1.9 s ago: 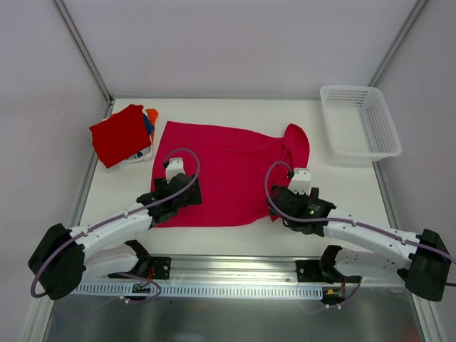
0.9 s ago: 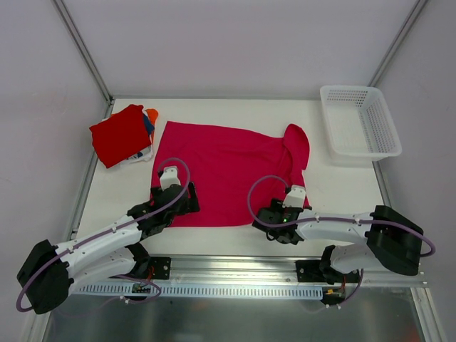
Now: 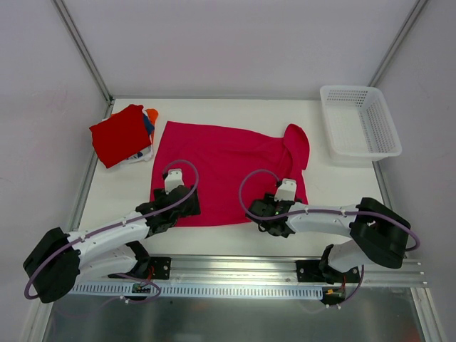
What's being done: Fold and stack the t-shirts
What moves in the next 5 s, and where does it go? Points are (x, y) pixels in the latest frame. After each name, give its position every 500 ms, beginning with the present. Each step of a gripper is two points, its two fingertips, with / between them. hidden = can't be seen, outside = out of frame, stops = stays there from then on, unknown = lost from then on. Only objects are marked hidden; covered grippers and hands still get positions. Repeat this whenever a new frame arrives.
robot's right gripper: (272, 210)/(291, 214) (275, 218)/(295, 221) (276, 219)/(295, 222) (274, 213)/(292, 215) (277, 211)/(279, 211) (279, 216)/(279, 216) (291, 216)/(291, 216) (304, 211)/(304, 211) (292, 202)/(319, 212) (256, 222)/(285, 222) (283, 235)/(310, 241)

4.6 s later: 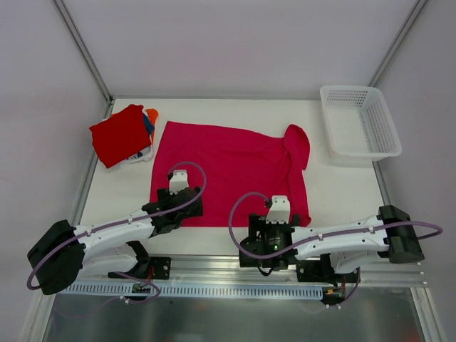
robot's left gripper: (173, 204)/(197, 203) (174, 204)/(198, 204) (174, 204)/(198, 204) (174, 204)/(198, 203) (174, 204)/(199, 203) (183, 191)/(209, 192) (149, 233)/(173, 225) (149, 238)/(166, 225) (152, 234)/(168, 219) (155, 230)/(166, 220) (157, 226)/(162, 222)
robot's right gripper: (257, 227)/(286, 227) (282, 234)/(309, 241) (286, 233)/(310, 239) (286, 233)/(301, 237) (292, 234)/(292, 234) (290, 230)/(290, 230) (292, 221)/(292, 221) (296, 219)/(296, 219) stops

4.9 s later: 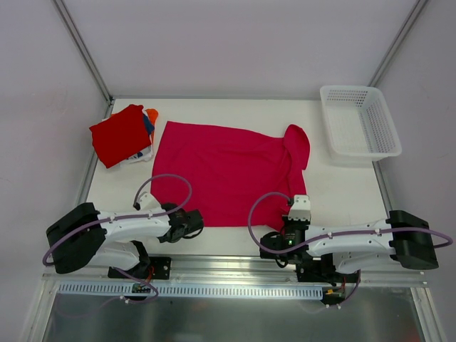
crimson t-shirt: (229, 178) (229, 178) (229, 178) (230, 177) (226, 178) (223, 181) (228, 174) (240, 165) (239, 194) (246, 209) (246, 200)
robot's left gripper: (157, 226)/(162, 221) (156, 225)/(162, 220) (162, 220)/(163, 219) (175, 212)/(175, 212) (176, 186)/(177, 186) (131, 152)/(132, 152) (80, 134)/(81, 134) (92, 143)/(92, 143) (73, 166)/(73, 167) (220, 125)/(220, 125) (195, 128)/(196, 128)
robot's right gripper: (298, 220)/(298, 220) (298, 220)/(298, 220) (299, 221)/(299, 221) (295, 217)/(295, 217) (279, 190)/(279, 190) (320, 150)/(321, 150) (358, 98)/(358, 98) (411, 75)/(411, 75) (407, 126)/(407, 126) (311, 108)/(311, 108) (294, 126)/(294, 126)

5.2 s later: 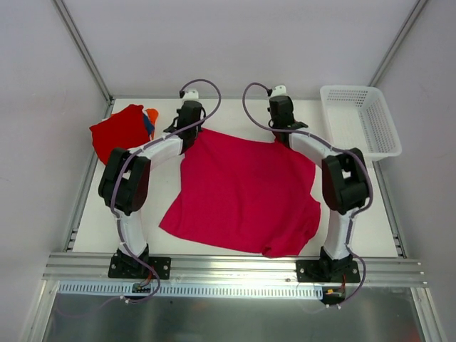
crimson t-shirt: (245, 194) (233, 172) (231, 169) (230, 169) (230, 169) (230, 169) (230, 169) (238, 175) (240, 178) stops
robot's left gripper: (191, 122)/(192, 122) (178, 109)/(178, 109) (157, 103)/(178, 99) (172, 142)/(196, 137) (177, 179)/(201, 176) (174, 185)/(198, 182) (172, 187)/(196, 185) (174, 190)/(197, 188) (173, 189)/(196, 187) (173, 201)/(195, 199) (171, 208)/(193, 205)
robot's right gripper: (287, 119)/(287, 119) (277, 100)/(277, 100) (268, 105)/(288, 101) (278, 144)/(305, 146) (294, 200)/(318, 207) (293, 196)/(311, 203) (300, 196)/(300, 196) (318, 206)/(318, 206) (301, 209)/(325, 220) (271, 221)/(297, 225) (278, 232)/(299, 237)

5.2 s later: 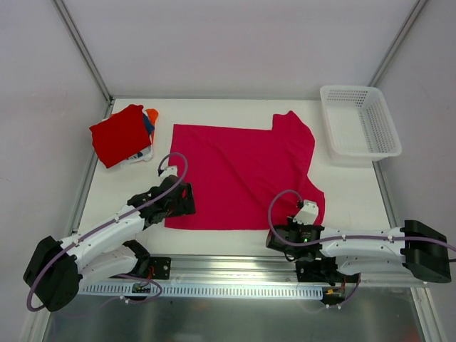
robot's right gripper: (288, 233)/(289, 233) (277, 227)/(277, 227) (269, 214)/(298, 218) (249, 257)/(276, 253) (256, 258)/(281, 258) (245, 246)/(271, 245) (266, 242)/(270, 242) (268, 236)/(268, 236) (278, 191)/(307, 196) (260, 243)/(284, 242) (257, 234)/(280, 234)

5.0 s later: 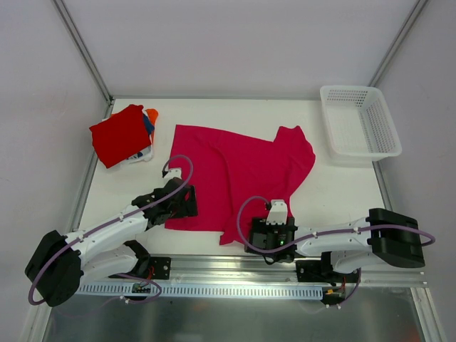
robot's left gripper: (173, 210)/(195, 208) (173, 210)/(194, 208) (173, 210)/(195, 209) (173, 210)/(195, 209) (173, 209)/(195, 208) (173, 217)/(195, 215) (161, 238)/(181, 228) (157, 234)/(172, 224) (163, 226)/(176, 217) (174, 219)/(174, 218) (170, 212)/(170, 211)
robot's right gripper: (257, 234)/(280, 234) (265, 228)/(265, 228) (257, 223)/(257, 223) (285, 245)/(286, 245) (292, 230)/(292, 230) (303, 212)/(303, 212) (305, 208)/(305, 209) (308, 210)/(308, 210) stops

